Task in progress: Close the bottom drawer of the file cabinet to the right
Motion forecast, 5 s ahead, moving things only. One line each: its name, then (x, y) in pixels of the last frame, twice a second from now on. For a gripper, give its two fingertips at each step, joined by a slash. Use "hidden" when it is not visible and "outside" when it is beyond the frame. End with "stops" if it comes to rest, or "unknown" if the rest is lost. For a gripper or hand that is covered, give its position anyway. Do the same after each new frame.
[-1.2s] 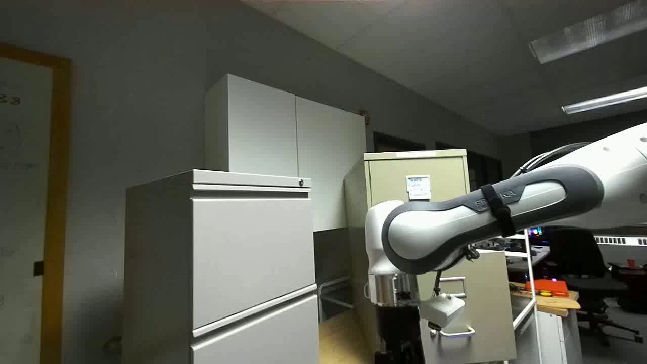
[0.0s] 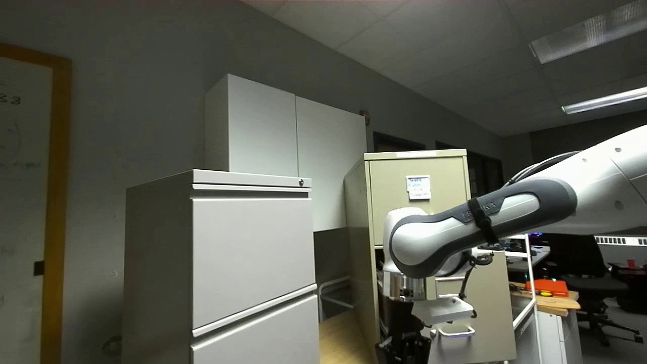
beige file cabinet drawer: (448, 307) (448, 307) (448, 307) (448, 307) (448, 307) (448, 307) (442, 303) (434, 297) stops
gripper: outside outside outside (425, 348)/(424, 348) (432, 316)/(432, 316) (426, 302)/(426, 302) (417, 296)/(417, 296) (382, 304)/(382, 304) (343, 301)/(343, 301) (342, 304)/(342, 304) (362, 306)/(362, 306)

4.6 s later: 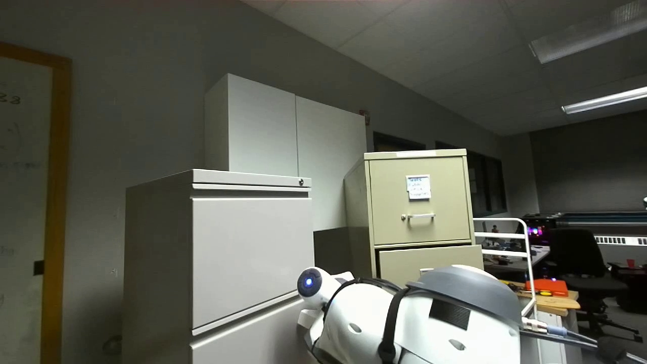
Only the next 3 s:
gripper: (342, 306)/(342, 306) (370, 308)/(369, 308) (401, 327)/(401, 327) (432, 318)/(432, 318) (420, 293)/(420, 293) (407, 282)/(407, 282) (404, 279)/(404, 279)

